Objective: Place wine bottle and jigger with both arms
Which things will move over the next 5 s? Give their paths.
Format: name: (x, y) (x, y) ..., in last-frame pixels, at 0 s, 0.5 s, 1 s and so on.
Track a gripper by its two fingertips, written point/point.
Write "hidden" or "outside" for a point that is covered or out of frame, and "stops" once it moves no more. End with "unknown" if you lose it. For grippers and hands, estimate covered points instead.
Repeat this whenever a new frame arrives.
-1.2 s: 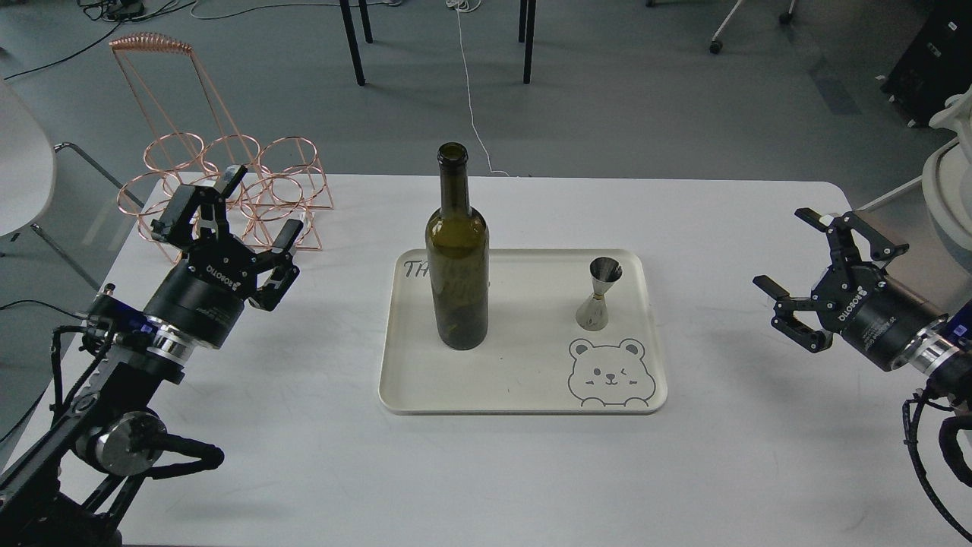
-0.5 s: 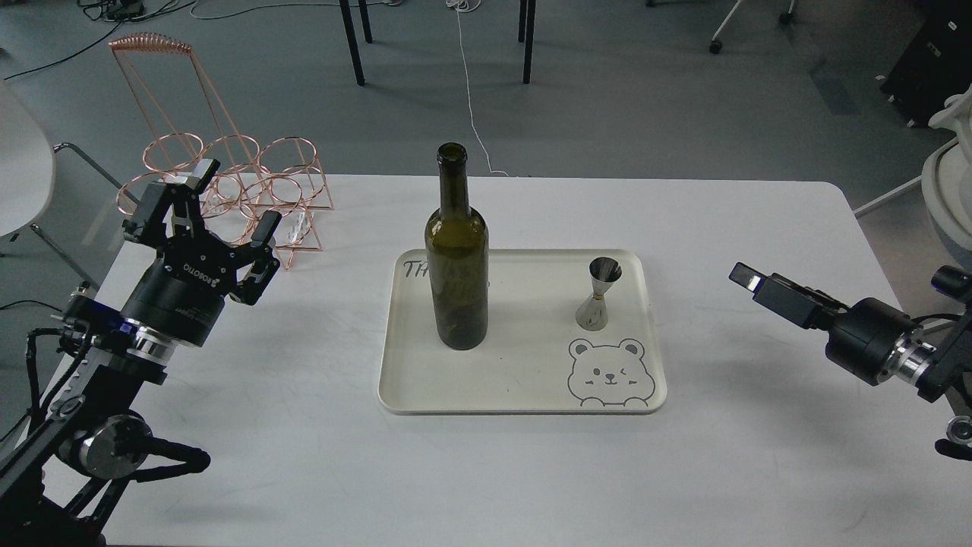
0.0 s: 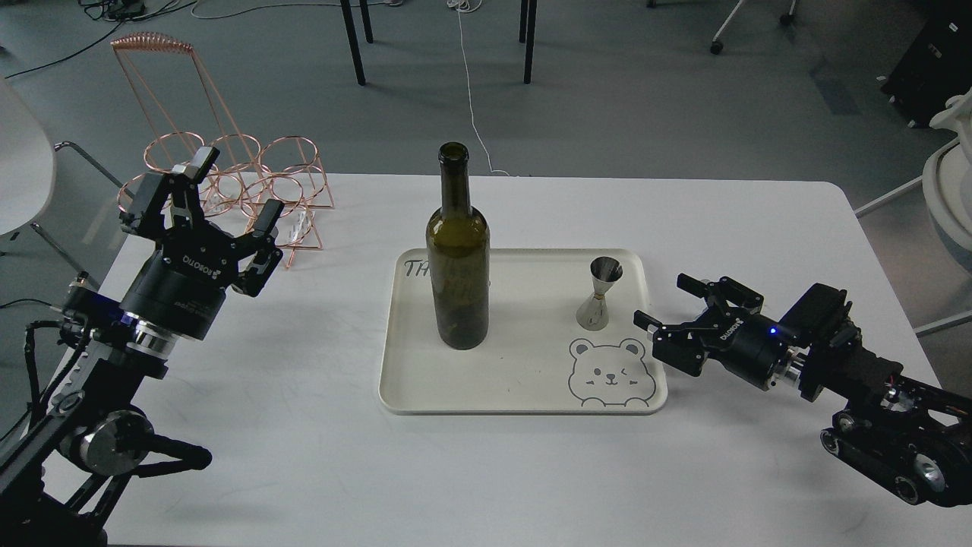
steel jigger: (598, 293) (598, 293) (623, 271) (731, 271) (804, 295) (796, 302) stops
robot's left gripper: (211, 150)/(275, 198) (210, 146)/(276, 194) (208, 143)/(274, 192) (209, 142)/(275, 191) (215, 145)/(280, 195) (215, 145)/(280, 194) (219, 145)/(286, 195) (236, 135)/(295, 186) (411, 211)/(378, 186) (457, 211)/(418, 165) (498, 191)/(463, 154)
robot's right gripper: (640, 318)/(680, 285) (580, 295)/(596, 282) (581, 276)/(590, 269) (754, 250)/(767, 246) (784, 287)/(800, 285) (774, 291)/(809, 286) (813, 322)/(864, 311) (840, 217)/(858, 250) (861, 131)/(819, 197) (860, 136)/(817, 202) (871, 134)/(829, 201)

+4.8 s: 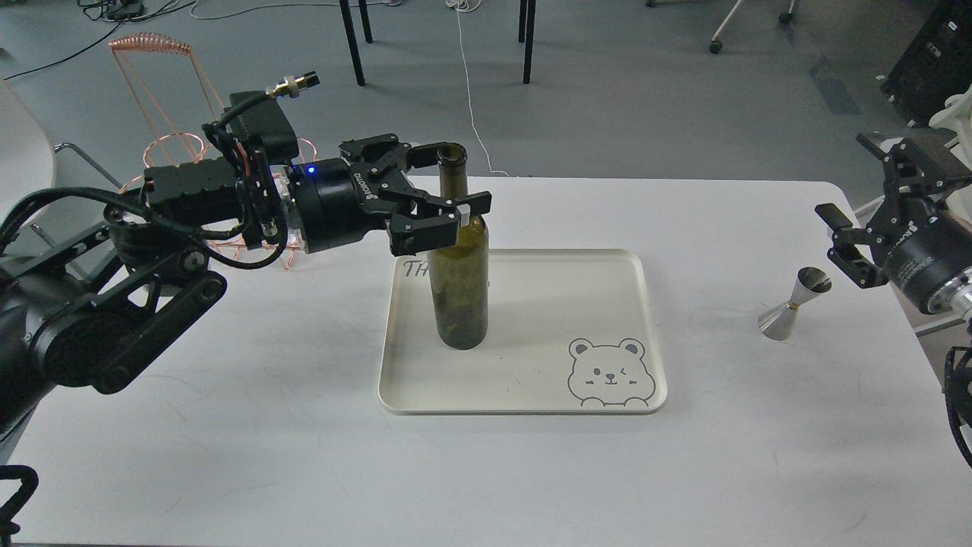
dark green wine bottle: (457, 261) (457, 261) (421, 221) (309, 98) (246, 87) (236, 104) (243, 127) (259, 163) (261, 173) stops
robot's left gripper: (488, 196)/(450, 154) (500, 172)/(492, 165) (488, 131)/(486, 128) outside outside outside outside (255, 55)/(244, 51) (273, 75)/(235, 60) (246, 86)/(188, 64) (251, 93)/(208, 82)
robot's right gripper: (864, 136)/(822, 202) (880, 135)/(838, 201) (880, 135)/(838, 202) (880, 136)/(838, 202) (877, 142)/(836, 207) (879, 147)/(839, 212) (880, 150)/(841, 215) (879, 159)/(840, 223) (877, 159)/(838, 223) (877, 157)/(837, 221) (843, 146)/(802, 210)

